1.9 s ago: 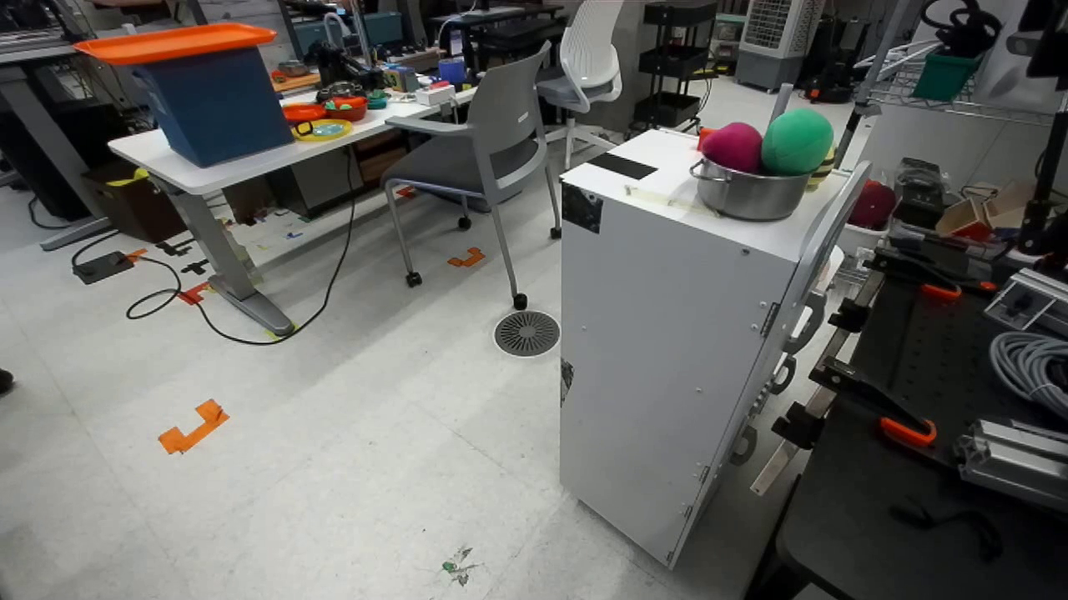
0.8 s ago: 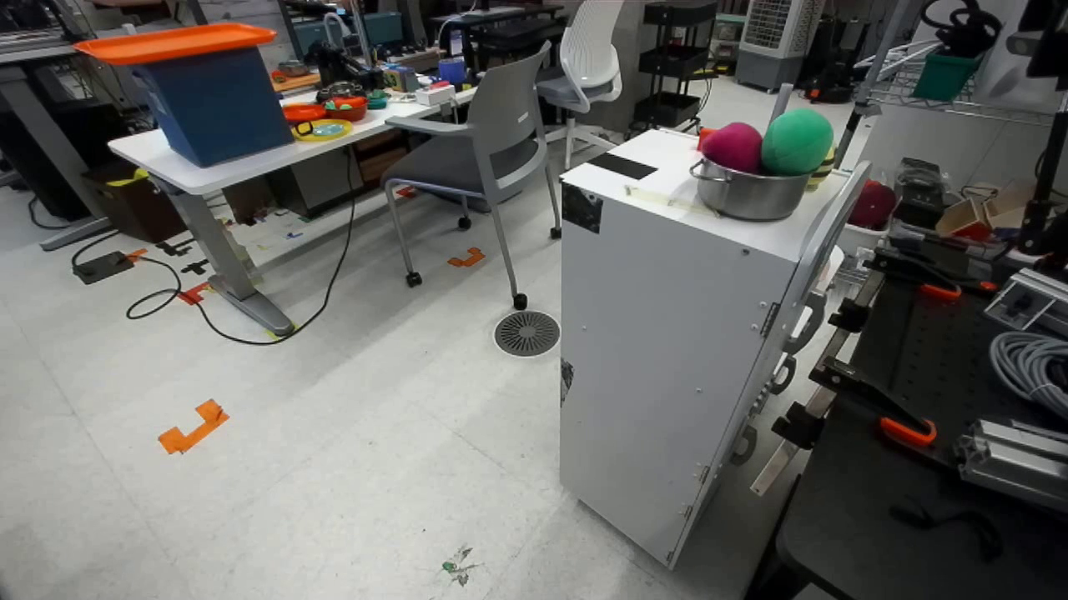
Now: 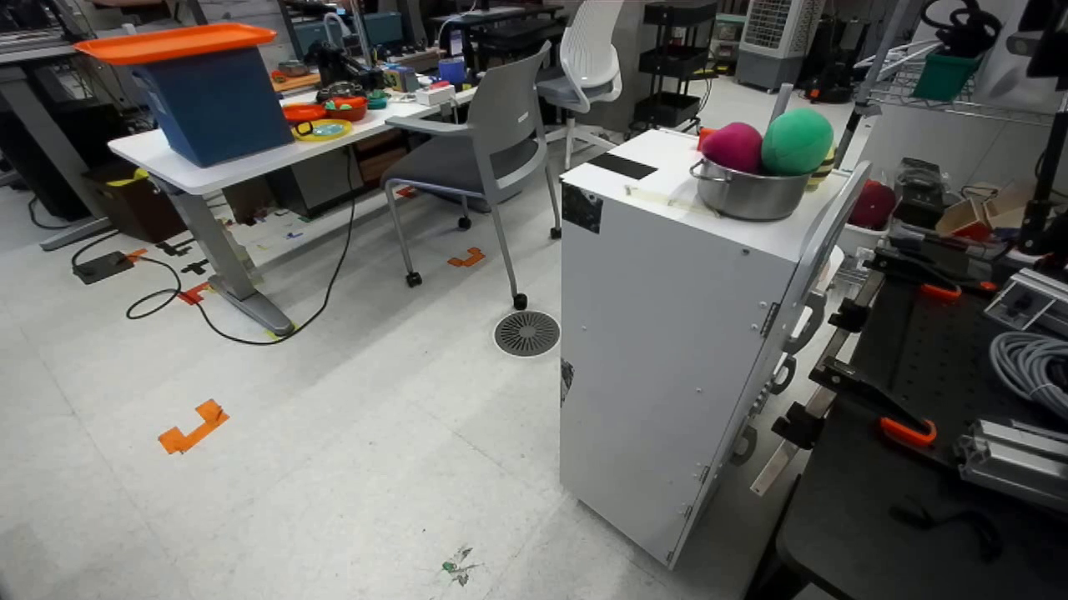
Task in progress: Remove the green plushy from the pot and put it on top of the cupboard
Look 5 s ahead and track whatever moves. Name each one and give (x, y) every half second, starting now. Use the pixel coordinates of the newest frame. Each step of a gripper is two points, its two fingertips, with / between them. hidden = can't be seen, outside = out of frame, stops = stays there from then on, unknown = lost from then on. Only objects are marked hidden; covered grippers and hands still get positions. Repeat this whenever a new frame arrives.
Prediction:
gripper: (1037, 27)/(1047, 70) (1037, 27)/(1047, 70) (1037, 27)/(1047, 70) (1037, 27)/(1047, 70) (1037, 27)/(1047, 70) (1037, 27)/(1047, 70) (1037, 27)/(1046, 70) outside outside outside outside/(830, 9)

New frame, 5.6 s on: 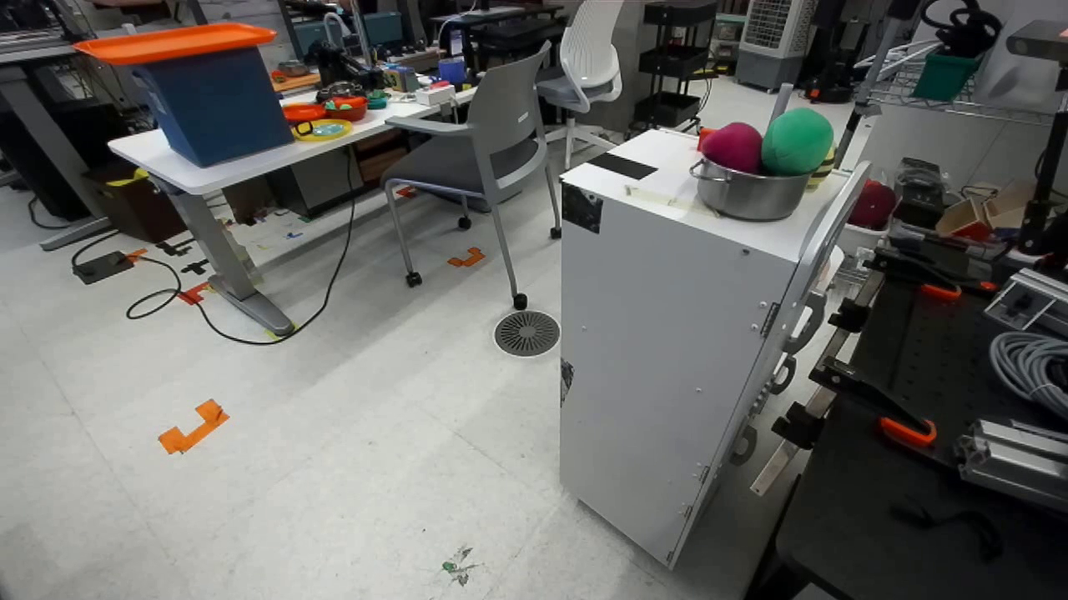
gripper: (895, 17)/(825, 27) (888, 42)/(819, 54) (874, 65)/(808, 79) (853, 90)/(790, 105) (841, 100)/(778, 117) (832, 113)/(781, 127) (811, 124)/(795, 128) (800, 123)/(798, 123) (809, 113)/(782, 120) (830, 92)/(769, 108) (845, 108)/(783, 126)

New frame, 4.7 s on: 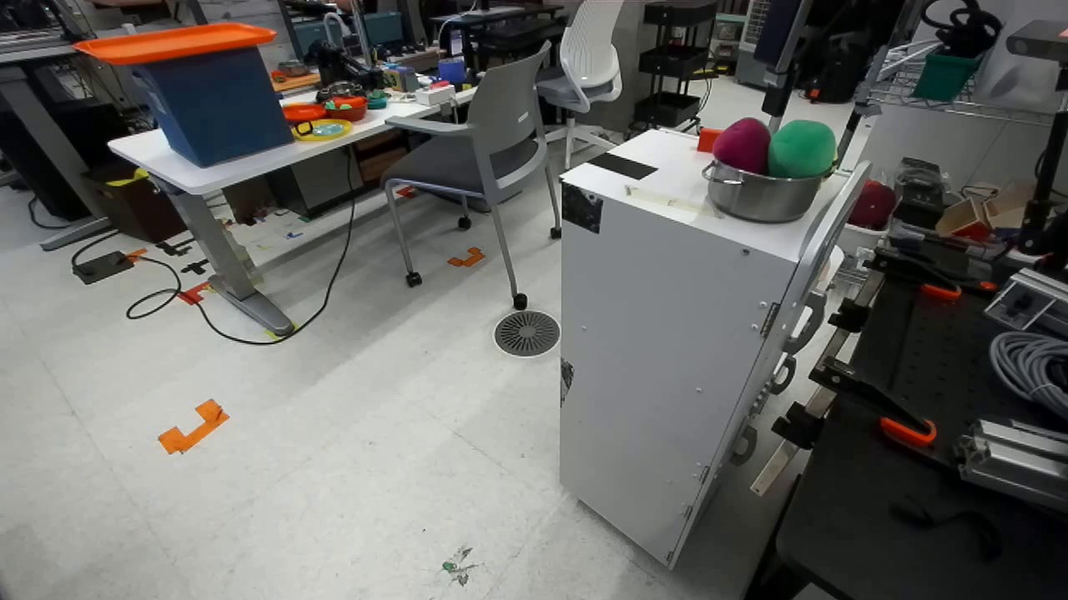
green plushy: (801, 153) (801, 153) (804, 155) (804, 150) (803, 146) (798, 89) (811, 35) (825, 16) (808, 50) (776, 117) (720, 131)
gripper: (837, 96)/(774, 113) (851, 118)/(789, 137) (838, 134)/(799, 147) (823, 142)/(813, 145) (820, 136)/(813, 138) (816, 81)/(810, 83) (829, 24)/(823, 25) (846, 4)/(839, 4) (826, 41)/(818, 42) (818, 51)/(798, 53) (829, 35)/(770, 42)

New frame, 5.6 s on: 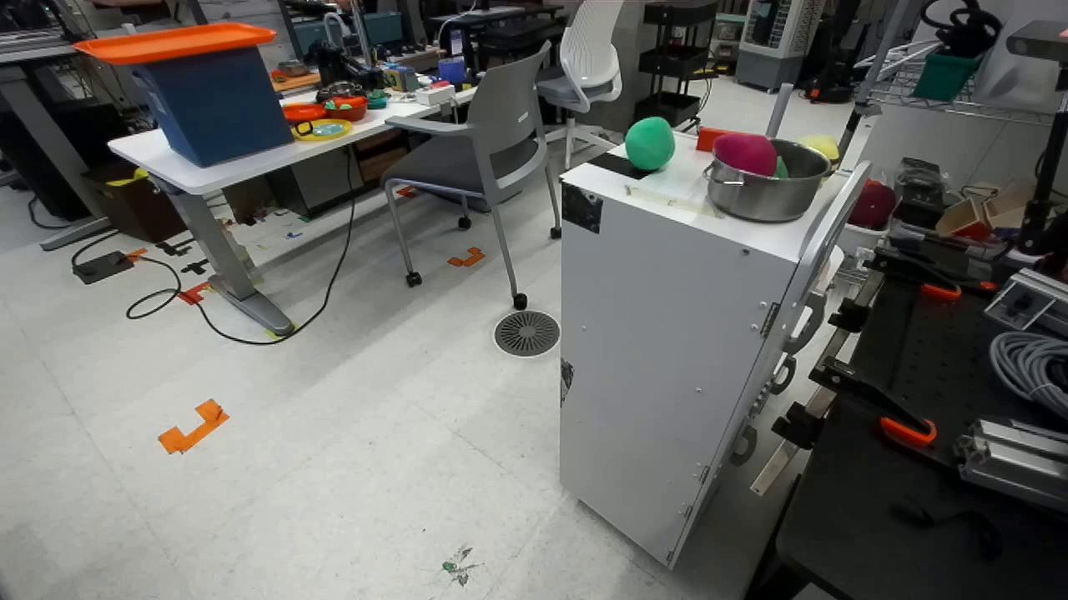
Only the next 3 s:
gripper: (833, 33)/(762, 42) (835, 43)/(764, 54) (850, 12)/(780, 24) outside/(836, 3) stops

